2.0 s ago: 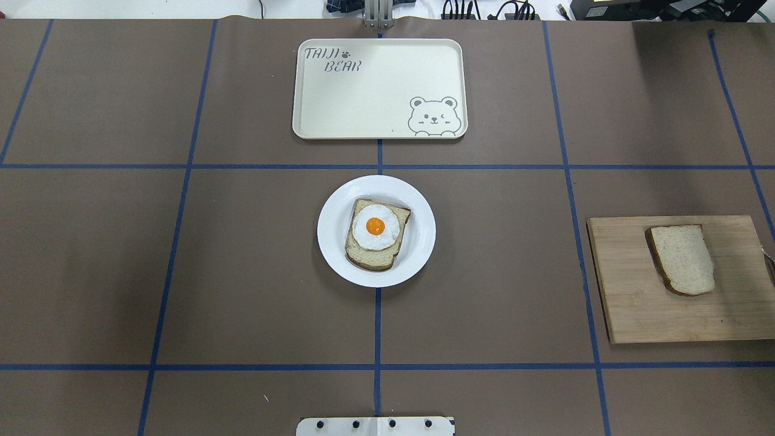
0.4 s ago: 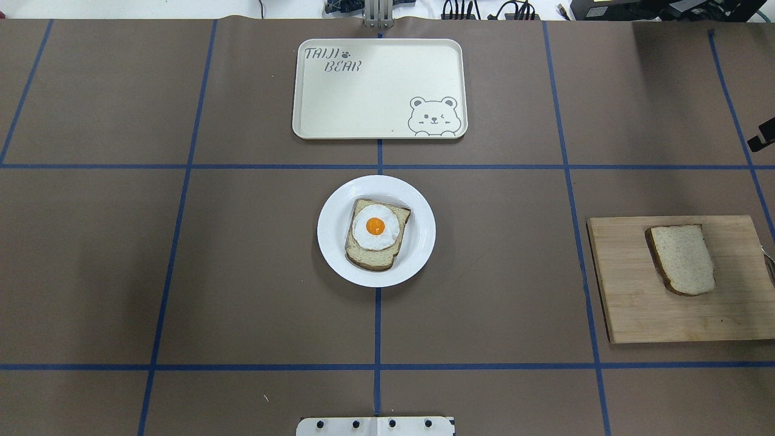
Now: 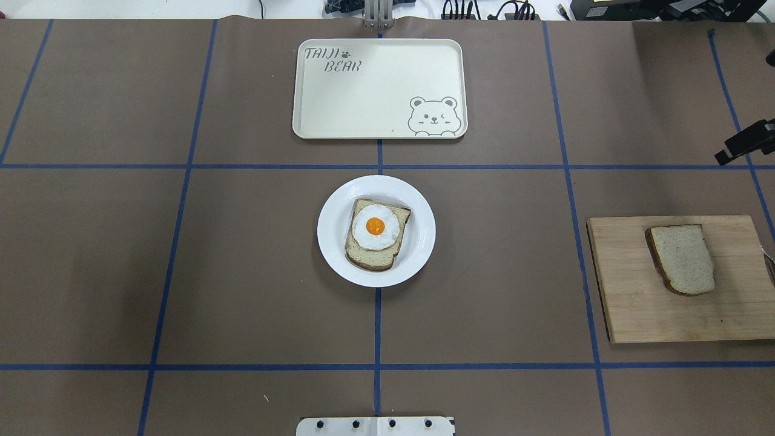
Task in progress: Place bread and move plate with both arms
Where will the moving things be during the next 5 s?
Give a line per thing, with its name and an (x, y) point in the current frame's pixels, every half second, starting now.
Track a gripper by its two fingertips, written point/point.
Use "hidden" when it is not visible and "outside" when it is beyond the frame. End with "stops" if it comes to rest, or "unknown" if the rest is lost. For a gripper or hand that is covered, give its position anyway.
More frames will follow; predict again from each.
plain bread slice: (681, 259) (681, 259) (681, 259) (681, 259) (681, 259) (681, 259) (681, 259) (681, 259) (680, 259) (678, 258) (667, 250)
robot's right gripper: (716, 159)/(756, 149) (666, 179)/(704, 176) (679, 209)/(715, 208) (678, 224)/(710, 223) (679, 230)/(707, 229) (686, 236)/(708, 235) (689, 237)/(704, 236) (689, 238)/(704, 237) (695, 237)/(696, 237) (693, 235)/(694, 235) (691, 225)/(692, 225)

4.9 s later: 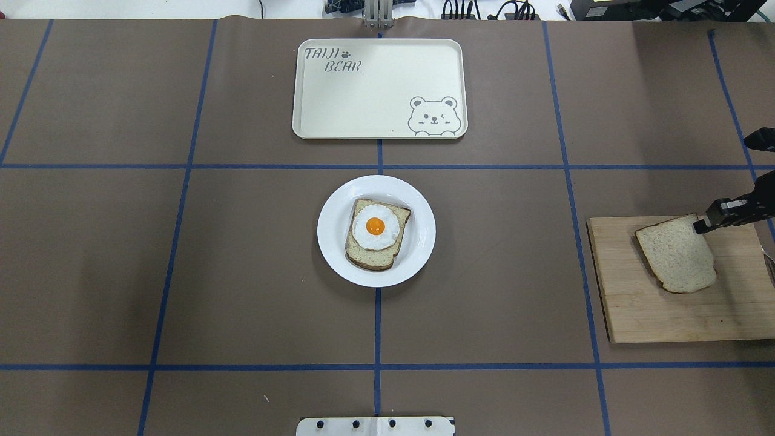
plain bread slice: (676, 253) (599, 227) (522, 201) (470, 204) (426, 218) (383, 231) (369, 234) (372, 231) stops
robot's left gripper: outside outside outside outside outside outside outside outside outside outside (59, 159)/(94, 146)
robot's right gripper: (692, 226)/(693, 226) (657, 192)/(658, 193) (564, 162)/(565, 163) (437, 192)/(438, 192) (392, 212)/(393, 213) (392, 220)/(393, 221) (394, 218)/(395, 219) (399, 213)/(401, 214) (396, 202)/(414, 214) (453, 154)/(488, 176) (537, 111)/(577, 123)

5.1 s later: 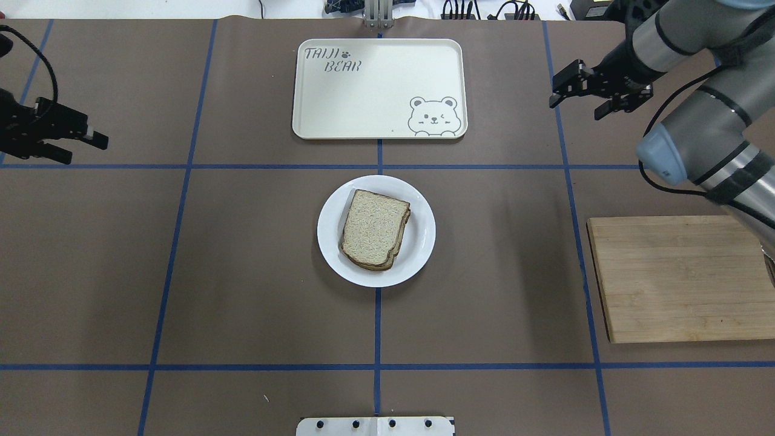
plain bread slice: (374, 228) (374, 228) (374, 228) (374, 228) (374, 228) (374, 228) (374, 228) (374, 228) (376, 227) (381, 217) (392, 170)
white round plate: (377, 231) (377, 231) (377, 231) (377, 231) (377, 231) (377, 231) (377, 231) (377, 231) (377, 231) (382, 223) (392, 176)
bread slice with fried egg: (377, 235) (377, 235) (377, 235) (377, 235) (377, 235) (377, 235) (377, 235) (377, 235) (377, 235) (382, 226) (392, 180)
robot's left gripper: (75, 159)/(110, 145) (193, 172)/(226, 153) (257, 206)/(278, 176) (289, 236)/(308, 207) (302, 259)/(323, 233) (318, 260)/(332, 242) (326, 258)/(338, 244) (334, 259)/(343, 249) (338, 258)/(342, 253) (343, 251)/(344, 250) (362, 206)/(363, 204)
robot's right gripper: (550, 105)/(591, 115) (609, 95)/(654, 100) (635, 104)/(679, 111) (642, 107)/(686, 114) stops

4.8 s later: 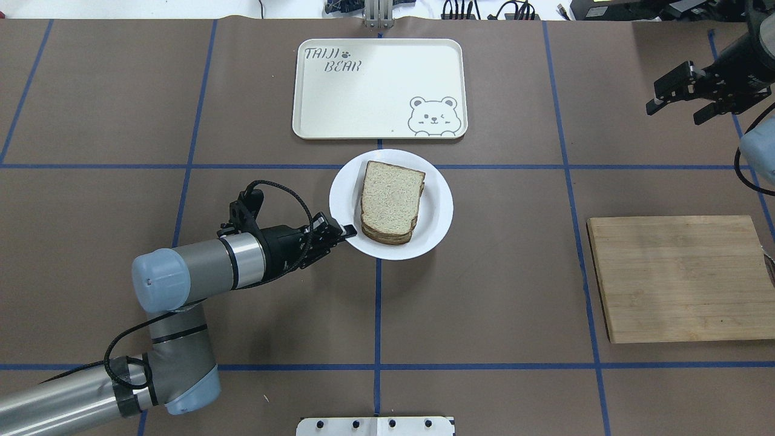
plain bread slice: (392, 199) (392, 127) (376, 87) (358, 58) (351, 56) stops
white round plate: (391, 205) (393, 132) (375, 92) (356, 64) (350, 64) (351, 70) stops
bread slice with fried egg: (391, 208) (392, 137) (375, 99) (357, 71) (351, 70) stops
robot's left gripper: (354, 230)/(355, 228) (370, 167)/(371, 165) (364, 122)/(365, 120) (352, 98)/(352, 96) (348, 98)/(348, 96) (349, 112)/(352, 83) (331, 123)/(337, 93) (265, 128)/(288, 99) (146, 118)/(186, 108) (3, 110)/(50, 118) outside
robot's right gripper: (645, 111)/(689, 119) (646, 111)/(690, 119) (646, 110)/(690, 119) (644, 110)/(688, 118) (642, 109)/(686, 117) (640, 110)/(684, 118) (639, 108)/(683, 116) (658, 96)/(703, 105) (671, 89)/(717, 99) (696, 85)/(743, 92) (737, 90)/outside

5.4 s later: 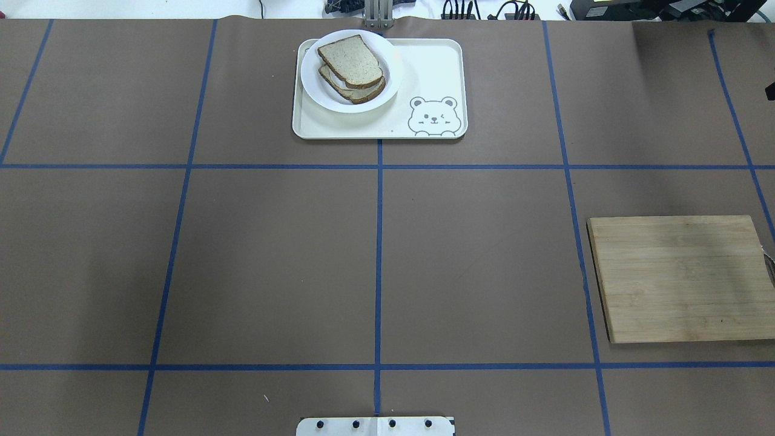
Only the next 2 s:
robot's right gripper: (763, 94)/outside outside outside outside outside

